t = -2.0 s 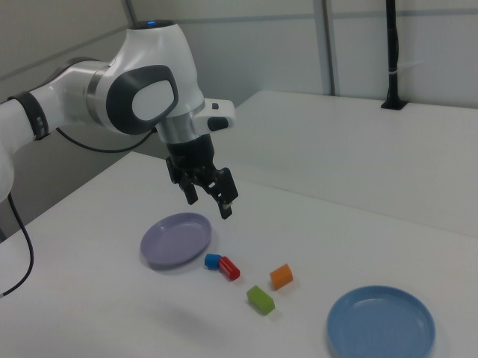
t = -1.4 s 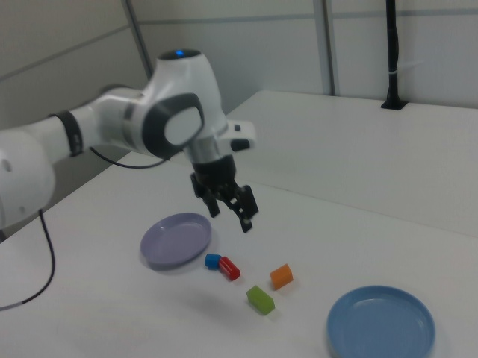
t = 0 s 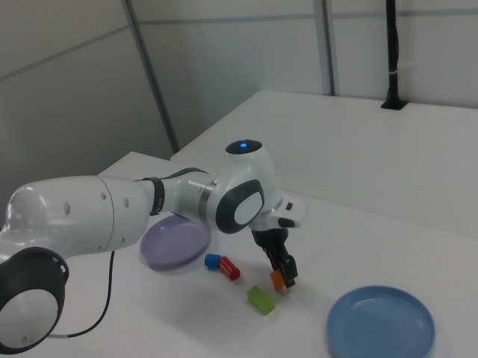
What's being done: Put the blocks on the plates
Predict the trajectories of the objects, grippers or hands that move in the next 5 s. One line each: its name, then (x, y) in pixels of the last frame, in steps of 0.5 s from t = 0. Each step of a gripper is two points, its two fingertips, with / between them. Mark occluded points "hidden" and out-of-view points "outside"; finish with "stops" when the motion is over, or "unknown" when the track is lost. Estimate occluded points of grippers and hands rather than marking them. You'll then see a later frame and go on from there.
orange block: (282, 278) (292, 269) (316, 280) (350, 306) (373, 327) (378, 338) (382, 348) stops
green block: (261, 300) (261, 300) (261, 300) (261, 300) (261, 300) (261, 300) (261, 300) (261, 300) (261, 300) (261, 300) (276, 282)
gripper: (291, 285)/(278, 269) (289, 287)/(283, 279) (338, 269)/(330, 260) (380, 313)/(369, 302) (384, 324)/(365, 304) (337, 295)/(310, 269) (287, 284)/(255, 267) (288, 293)/(254, 279) (281, 304)/(252, 287) (273, 308)/(248, 293) (285, 293)/(266, 281)

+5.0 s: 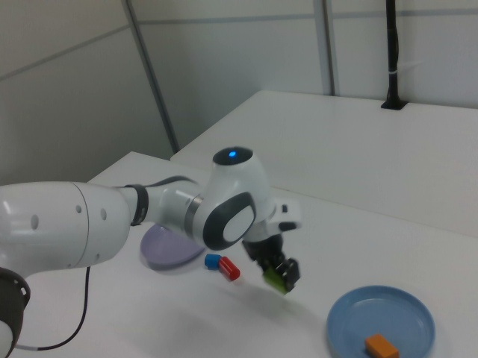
green block: (277, 280) (326, 296) (365, 309) (370, 313) (375, 316) stops
red cylinder block: (229, 268) (229, 268) (229, 268) (229, 268) (229, 268) (229, 268) (229, 268) (229, 260) (229, 252) (208, 241) (173, 229)
gripper: (289, 289)/(270, 277) (361, 301)/(340, 285) (382, 317)/(359, 298) (353, 299)/(323, 278) (275, 263)/(247, 249) (259, 250)/(225, 259) (243, 259)/(211, 275) (234, 270)/(216, 278) (239, 257)/(227, 263) (210, 240)/(198, 243) (176, 224)/(165, 225)

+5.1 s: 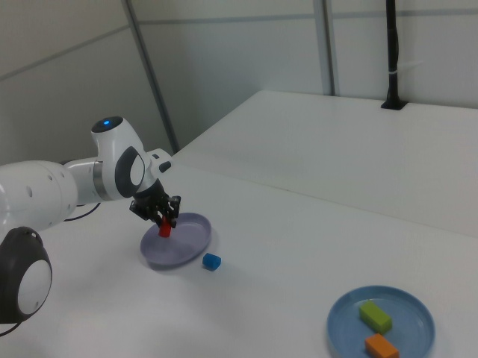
red cylinder block: (166, 226) (179, 242) stops
small blue block: (211, 262) (211, 262) (211, 262) (211, 262) (211, 262) (211, 262) (216, 258) (197, 244) (178, 230) (186, 235) (194, 240)
gripper: (174, 226)/(164, 226) (186, 233)/(169, 234) (204, 237)/(175, 236) (228, 261)/(200, 254) (226, 265)/(201, 258) (228, 266)/(205, 259) (224, 264)/(212, 260) (213, 232)/(202, 228) (186, 234)/(175, 230) (197, 230)/(174, 223) (197, 223)/(170, 215)

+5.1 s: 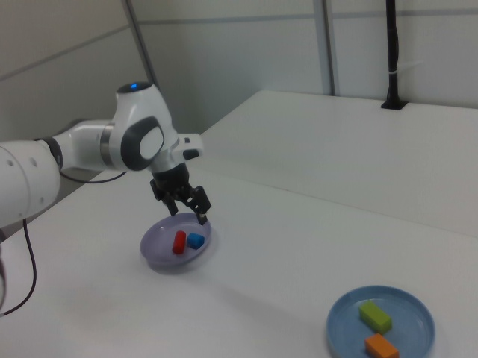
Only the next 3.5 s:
gripper: (203, 222)/(176, 214) (217, 217)/(186, 208) (216, 213)/(185, 203) (216, 214)/(185, 204) (220, 215)/(189, 205) (229, 215)/(198, 202) stops

